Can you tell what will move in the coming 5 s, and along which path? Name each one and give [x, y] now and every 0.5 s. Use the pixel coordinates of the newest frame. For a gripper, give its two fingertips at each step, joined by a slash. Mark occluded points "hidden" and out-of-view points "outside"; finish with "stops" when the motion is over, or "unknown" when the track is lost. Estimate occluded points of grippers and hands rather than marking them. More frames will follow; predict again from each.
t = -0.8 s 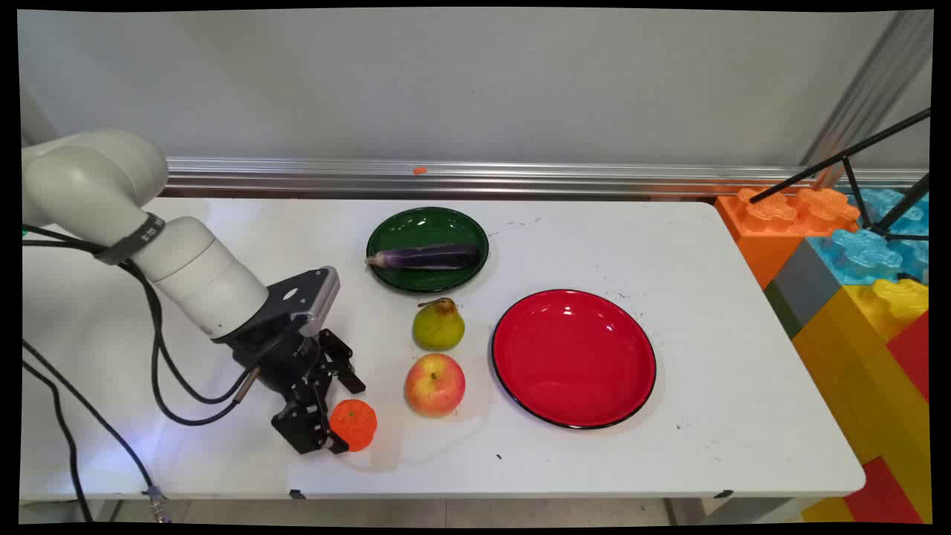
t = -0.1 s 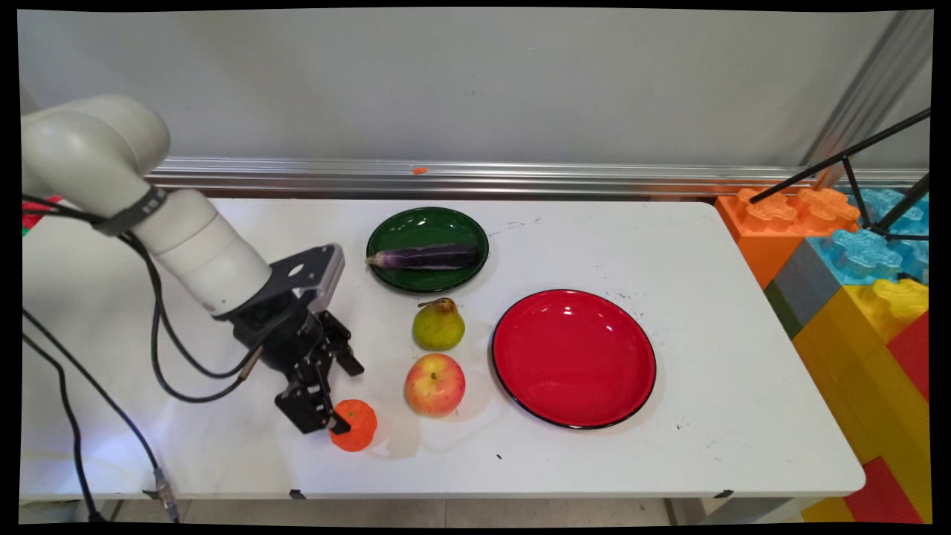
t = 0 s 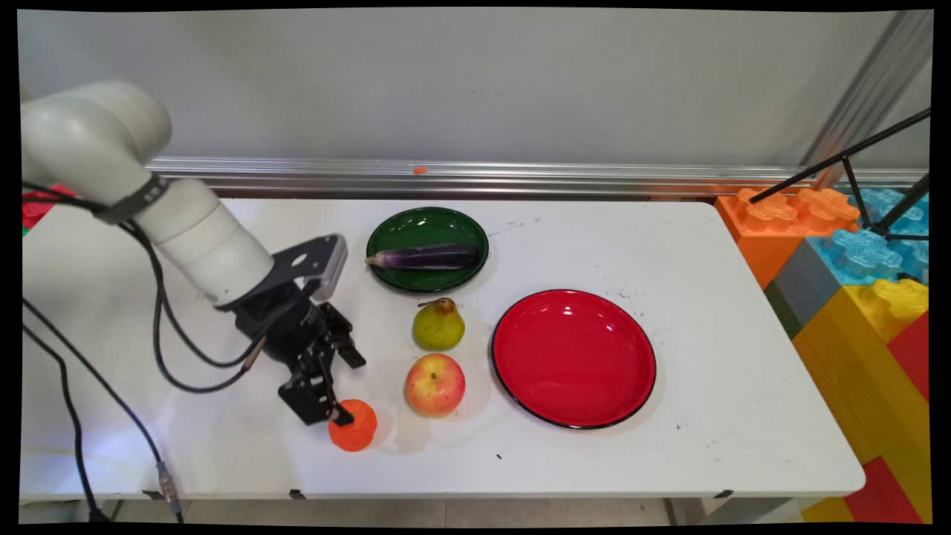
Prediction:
purple eggplant: [426, 257] [426, 257] [426, 257] [426, 257] [426, 257] [426, 257] [426, 257] [426, 257] [426, 253] [423, 243] [417, 235]
robot gripper: [346, 419]/[360, 361] [354, 346]/[365, 296] [366, 298]/[373, 256] [380, 260]/[385, 223] [395, 251]/[398, 218] [406, 256]/[408, 225] [418, 265]/[419, 233] [428, 266]/[429, 238] [432, 258]/[432, 242] [428, 247]/[428, 232] [421, 237]/[422, 224]

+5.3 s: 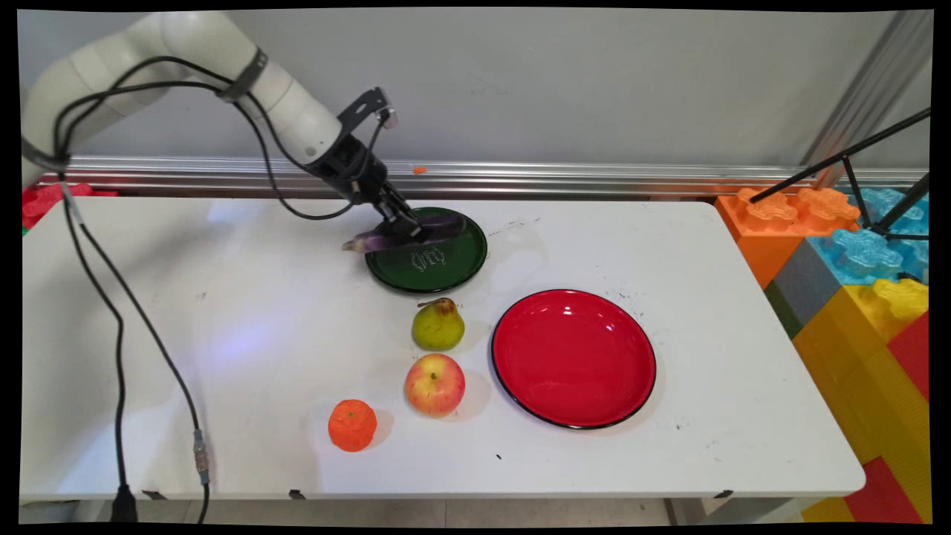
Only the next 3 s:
purple eggplant: [409, 233] [372, 250] [351, 284] [333, 318] [342, 339] [353, 349] [359, 352]
robot gripper: [412, 235]/[413, 221] [380, 250]/[381, 237] [360, 285]/[362, 270] [342, 320]/[345, 305] [352, 341]/[350, 326] [365, 351]/[360, 337] [376, 354]/[367, 340]

